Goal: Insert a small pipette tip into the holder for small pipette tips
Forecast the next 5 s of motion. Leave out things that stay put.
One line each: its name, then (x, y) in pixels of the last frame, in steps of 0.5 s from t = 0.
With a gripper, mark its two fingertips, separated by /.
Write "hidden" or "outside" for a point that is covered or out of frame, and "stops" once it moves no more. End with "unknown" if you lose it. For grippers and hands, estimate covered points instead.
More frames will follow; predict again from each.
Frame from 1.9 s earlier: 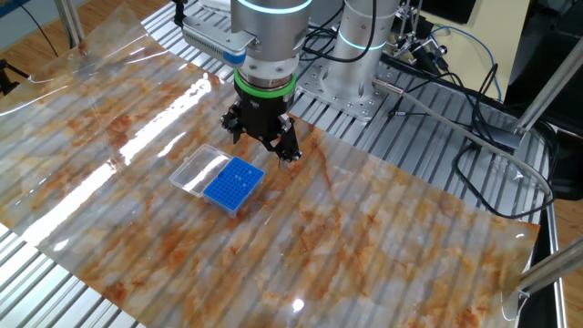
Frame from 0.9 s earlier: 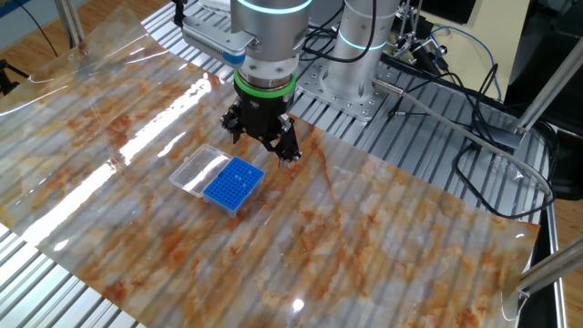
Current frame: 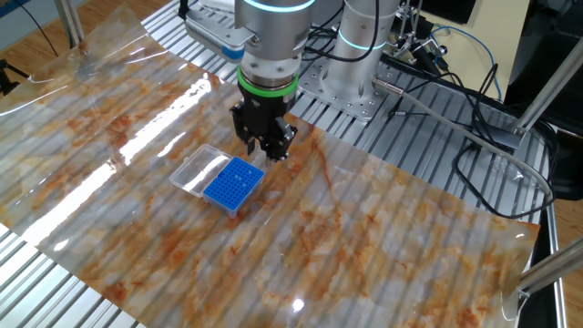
gripper: (272, 165)/(250, 151) (267, 163)/(265, 162) (273, 171)/(273, 171) (282, 177)/(282, 177) (280, 190)/(280, 190) (274, 204)/(274, 204) (268, 214)/(268, 214) (264, 222)/(264, 222) stops

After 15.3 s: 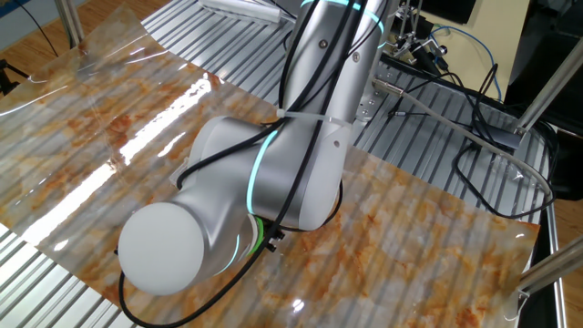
gripper: (273, 224)/(266, 219) (273, 224)/(266, 218) (273, 222)/(266, 217) (271, 221)/(269, 219) (270, 220)/(269, 219) (270, 221)/(269, 220) (270, 220)/(269, 219) (268, 218)/(267, 217) (267, 215)/(266, 214) (263, 208)/(262, 208) (257, 199)/(256, 198)

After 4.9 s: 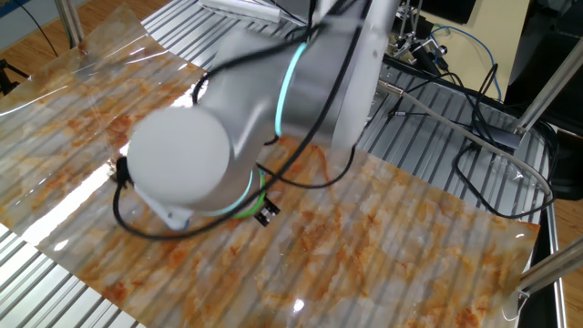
gripper: (259, 201)/(258, 201) (251, 193)/(250, 192) (243, 187)/(242, 186) (232, 186)/(231, 185) (224, 186)/(223, 185) (224, 186)/(223, 185) (222, 186)/(221, 185) (220, 187)/(219, 187) (219, 188)/(218, 187) (217, 190)/(216, 189) (215, 192)/(214, 191)

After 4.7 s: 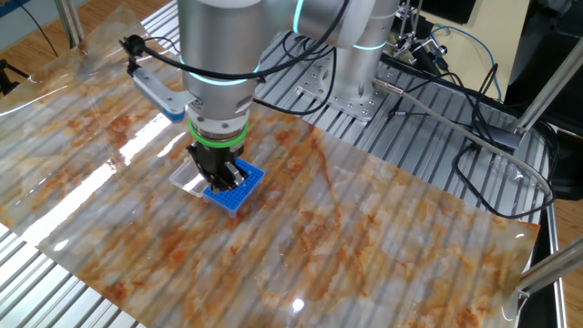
gripper: (216, 191)/(215, 190) (215, 192)/(214, 191) (215, 192)/(214, 192) (215, 193)/(213, 192) (215, 192)/(214, 191) (215, 193)/(214, 192) (215, 192)/(214, 191) (215, 192)/(214, 192) (214, 194)/(213, 193) (207, 198)/(206, 197) (209, 201)/(208, 200)

